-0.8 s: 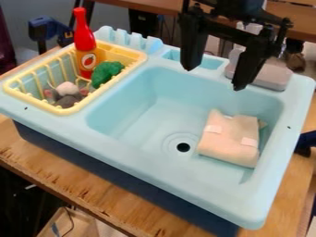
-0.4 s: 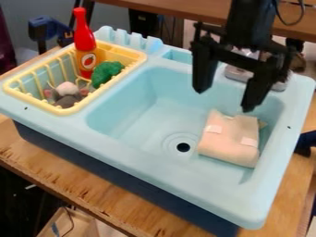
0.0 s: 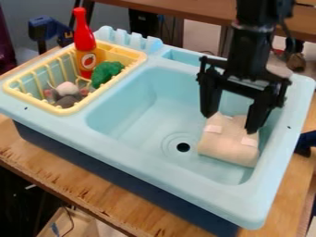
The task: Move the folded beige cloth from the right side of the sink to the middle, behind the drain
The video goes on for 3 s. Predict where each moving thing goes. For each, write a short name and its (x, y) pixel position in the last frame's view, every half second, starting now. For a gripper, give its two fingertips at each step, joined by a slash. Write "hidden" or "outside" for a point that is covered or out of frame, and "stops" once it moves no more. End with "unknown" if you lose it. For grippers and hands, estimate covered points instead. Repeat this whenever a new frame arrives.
folded beige cloth: (231, 138) (231, 138) (231, 138) (230, 139) (223, 137) (205, 130) (187, 123)
black robot gripper: (208, 117)/(250, 133) (204, 124)/(244, 140) (204, 133)/(241, 149) (205, 141)/(241, 157) (194, 137)/(229, 153) (168, 120)/(202, 139) (143, 104)/(175, 124)

